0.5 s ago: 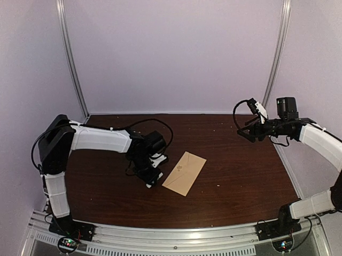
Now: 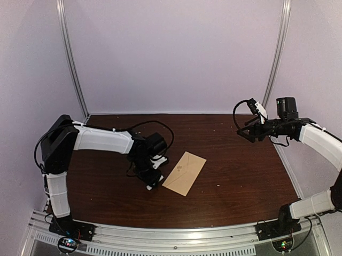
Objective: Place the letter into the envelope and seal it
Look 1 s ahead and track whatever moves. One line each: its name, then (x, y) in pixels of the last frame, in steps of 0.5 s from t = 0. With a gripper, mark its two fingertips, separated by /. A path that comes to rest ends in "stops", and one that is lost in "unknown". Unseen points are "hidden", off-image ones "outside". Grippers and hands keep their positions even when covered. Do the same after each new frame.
robot's left gripper: (150, 183)/(156, 187) (151, 183)/(156, 187) (151, 171)/(158, 176)
robot's right gripper: (237, 132)/(245, 125) (237, 132)/(245, 124) (239, 128)/(251, 120)

